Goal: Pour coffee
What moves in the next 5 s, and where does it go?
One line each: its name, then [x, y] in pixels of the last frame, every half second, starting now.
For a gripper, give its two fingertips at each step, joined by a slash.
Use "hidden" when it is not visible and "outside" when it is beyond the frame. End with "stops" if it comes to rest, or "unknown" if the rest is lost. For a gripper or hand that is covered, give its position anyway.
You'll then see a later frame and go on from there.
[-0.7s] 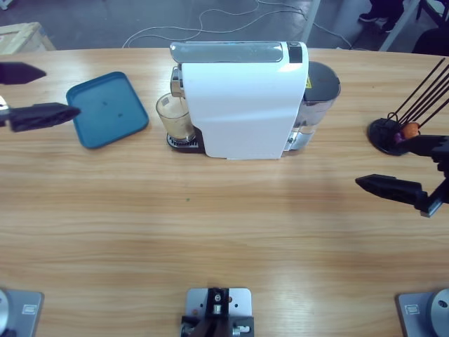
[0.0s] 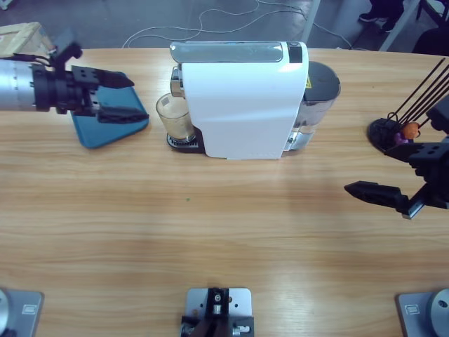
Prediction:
clear glass cup with coffee: [176, 118] [176, 118] [176, 119] [176, 119] [175, 119] [161, 116] [91, 89] [82, 93] [92, 91] stops
left gripper: [135, 84]/[149, 116] [152, 88]/[163, 121] [166, 96]/[177, 130] [173, 95]/[184, 131] [175, 103]/[184, 129] [159, 99]/[168, 124] [78, 76]/[101, 92] [70, 82]/[95, 90] [76, 79]/[101, 87] [44, 67]/[78, 78] [48, 100]/[76, 125]
right gripper: [383, 153]/[344, 187] [380, 158]/[341, 192] [379, 159]/[340, 193] [379, 159]/[340, 193] [379, 159]/[340, 193] [380, 161]/[341, 194] [379, 161]/[341, 194] [379, 161]/[340, 194] [379, 160]/[341, 194] [381, 156]/[343, 190] [400, 149]/[359, 185]

